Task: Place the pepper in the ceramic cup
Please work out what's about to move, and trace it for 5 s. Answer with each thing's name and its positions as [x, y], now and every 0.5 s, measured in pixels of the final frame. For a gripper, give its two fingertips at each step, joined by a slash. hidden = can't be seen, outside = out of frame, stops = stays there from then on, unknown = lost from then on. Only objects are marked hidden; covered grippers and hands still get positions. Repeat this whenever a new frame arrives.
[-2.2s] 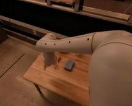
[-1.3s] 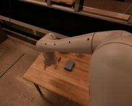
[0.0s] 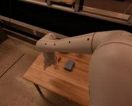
robot's right gripper: [46, 70]/[59, 69] [46, 70]/[59, 69] [47, 66]/[59, 64] [48, 61]/[60, 62] [50, 59]/[62, 60] [54, 53]/[65, 55] [57, 49]/[68, 52] [56, 52]/[67, 54] [57, 54]/[68, 56] [56, 56]/[66, 57] [54, 58]/[64, 58]

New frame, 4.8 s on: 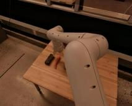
red chili pepper: [57, 62] [57, 62] [57, 62] [57, 62] [56, 62] [56, 62] [56, 61] [57, 57] [61, 49] [67, 46] [71, 43]
robot's right gripper: [55, 57]/[65, 58] [53, 58]/[63, 58] [53, 58]/[63, 58] [54, 63]/[64, 63] [56, 62]/[61, 62] [57, 62]/[57, 62] [57, 61]/[57, 61] [57, 56]/[57, 56] [61, 50]/[62, 50] [66, 48]/[67, 48] [68, 45]/[68, 45]

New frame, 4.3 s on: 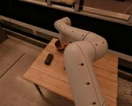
red chili pepper: [65, 47] [69, 44] [73, 42] [76, 40] [77, 40] [78, 40] [75, 42] [75, 43] [76, 44] stops
robot's right gripper: [66, 48]/[66, 48] [66, 47]/[67, 47] [72, 39]/[73, 40] [77, 40]/[78, 40] [80, 40]/[81, 40] [78, 38]/[79, 39] [75, 40]/[76, 40] [75, 41]/[76, 41] [77, 42]/[77, 42] stops

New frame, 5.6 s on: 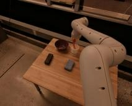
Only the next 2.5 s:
red chili pepper: [74, 43] [74, 44] [74, 44] [74, 44] [75, 45] [74, 47]
robot's right gripper: [74, 42]/[75, 42] [74, 42]/[74, 42] [71, 42]/[77, 43] [69, 41]/[80, 43] [69, 40]/[80, 43] [67, 38]/[79, 41]

